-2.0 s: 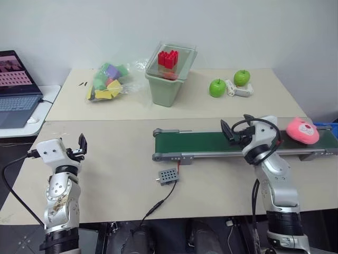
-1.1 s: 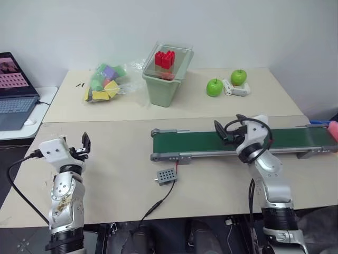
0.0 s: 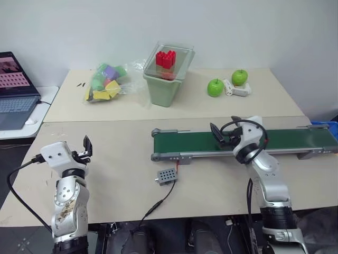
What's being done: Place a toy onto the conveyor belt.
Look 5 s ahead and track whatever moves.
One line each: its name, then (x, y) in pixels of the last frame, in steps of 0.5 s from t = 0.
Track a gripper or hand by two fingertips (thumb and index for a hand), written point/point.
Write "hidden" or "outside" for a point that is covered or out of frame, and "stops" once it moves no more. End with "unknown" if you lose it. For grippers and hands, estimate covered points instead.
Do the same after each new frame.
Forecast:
left gripper: (86, 135)/(66, 141) (84, 134)/(64, 141) (80, 136)/(58, 143) (75, 142)/(53, 150) (75, 140)/(53, 148) (76, 133)/(54, 139) (75, 129)/(53, 135) (76, 126)/(54, 131) (80, 122)/(59, 127) (90, 119)/(69, 123) (89, 118)/(68, 121)
right gripper: (210, 123)/(231, 116) (209, 122)/(230, 116) (203, 122)/(223, 114) (197, 121)/(215, 113) (209, 122)/(229, 115) (225, 123)/(247, 117) (229, 122)/(251, 117) (225, 121)/(247, 117) (222, 120)/(245, 115) (230, 119)/(253, 115) (240, 122)/(265, 119)

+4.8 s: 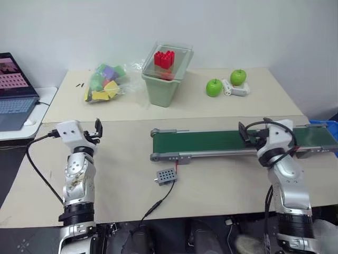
pink plush toy: hidden (224, 56) (170, 105) (104, 178) (116, 200) (114, 197) stops
green plush toy: hidden (248, 92) hidden (115, 158) (116, 156) (108, 157) (102, 155) (102, 154) (102, 153) (102, 152) (104, 150)
orange plush fish: hidden (234, 106) (182, 121) (118, 146) (135, 152) (137, 151) (138, 152) (136, 153) (135, 153) hidden hidden
orange plush fruit with green leaves: hidden hidden hidden (337, 160) (332, 149) (281, 141) (210, 127) (146, 125) (96, 134) (76, 138) (76, 138)
yellow plush mango: hidden hidden hidden hidden hidden (309, 132) (248, 118) hidden (88, 165) (76, 176) (73, 178)
left gripper: (98, 119)/(78, 122) (76, 117)/(54, 121) (51, 119)/(29, 126) (30, 123)/(9, 134) (33, 123)/(12, 134) (46, 129)/(26, 140) (54, 130)/(35, 140) (55, 130)/(37, 140) (54, 130)/(36, 139) (52, 126)/(32, 135) (51, 124)/(31, 132)
right gripper: (239, 122)/(264, 118) (242, 123)/(267, 120) (240, 123)/(265, 119) (238, 122)/(261, 117) (242, 126)/(266, 122) (243, 128)/(267, 125) (243, 129)/(267, 125) (241, 127)/(266, 124) (240, 128)/(265, 124) (240, 135)/(264, 129) (239, 141)/(263, 134)
hand on the left: outside (242, 86)/(218, 36) (186, 125)/(161, 97) (125, 178)/(92, 180) (130, 151)/(119, 143) (114, 154)/(101, 145) (128, 155)/(112, 148) (135, 133)/(114, 133) (101, 132)/(82, 131) (94, 142)/(80, 140) (109, 147)/(96, 141)
hand on the right: outside outside outside outside (329, 138)/(336, 177) (296, 115)/(252, 151) (221, 102)/(176, 132) (159, 113)/(122, 131) (109, 141)/(87, 161) (77, 165)/(67, 188) (75, 164)/(61, 173)

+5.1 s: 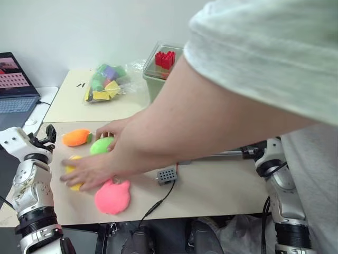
pink plush toy: (112, 196) (111, 193) (112, 189) stops
left gripper: (51, 124)/(31, 133) (55, 117)/(37, 125) (57, 119)/(39, 127) (54, 129)/(36, 137) (55, 129)/(37, 138) (61, 128)/(44, 137) (68, 126)/(51, 134) (65, 116)/(48, 124) (67, 113)/(49, 120) (68, 111)/(50, 117) (71, 115)/(53, 121)
right gripper: (240, 141)/(264, 134) (242, 139)/(266, 133) (245, 137)/(269, 131) (244, 126)/(269, 122) (247, 126)/(273, 122) (250, 125)/(276, 122) (255, 125)/(282, 122) (264, 124)/(291, 121) (260, 116)/(288, 112) (256, 107)/(284, 104) (250, 109)/(278, 105)
hand on the left: (109, 150)/(97, 140) (132, 150)/(116, 146) (146, 128)/(133, 131) outside outside outside outside outside outside outside outside
hand on the right: (77, 157)/(62, 162) (94, 171)/(85, 182) (133, 138)/(128, 153) outside outside outside outside outside outside outside outside

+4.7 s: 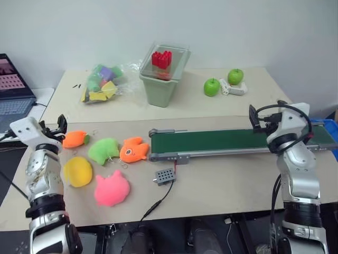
left gripper: (62, 114)/(43, 121) (78, 115)/(60, 121) (94, 116)/(77, 121) (112, 112)/(97, 116) (115, 99)/(99, 103) (117, 86)/(101, 90) (121, 82)/(105, 86) (121, 83)/(106, 87) (111, 100)/(94, 104) (101, 118)/(82, 121) (93, 133)/(74, 135)
right gripper: (250, 105)/(278, 101) (250, 111)/(278, 108) (250, 118)/(277, 115) (256, 119)/(283, 118) (250, 118)/(276, 117) (244, 117)/(270, 116) (248, 114)/(275, 112) (245, 112)/(271, 110) (236, 118)/(261, 116) (229, 125)/(253, 122) (228, 134)/(250, 130)

